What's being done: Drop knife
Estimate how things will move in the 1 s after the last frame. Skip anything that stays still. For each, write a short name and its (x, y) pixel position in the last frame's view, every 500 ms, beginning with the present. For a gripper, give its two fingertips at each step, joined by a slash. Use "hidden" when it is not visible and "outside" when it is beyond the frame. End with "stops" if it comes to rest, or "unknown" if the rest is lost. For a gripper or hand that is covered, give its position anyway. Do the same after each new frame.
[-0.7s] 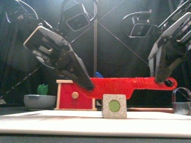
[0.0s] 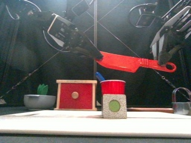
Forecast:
red plastic knife: (133, 63) (171, 73) (179, 88)
left gripper: (102, 59)/(101, 57) (106, 54)/(104, 57) (104, 57)/(102, 60)

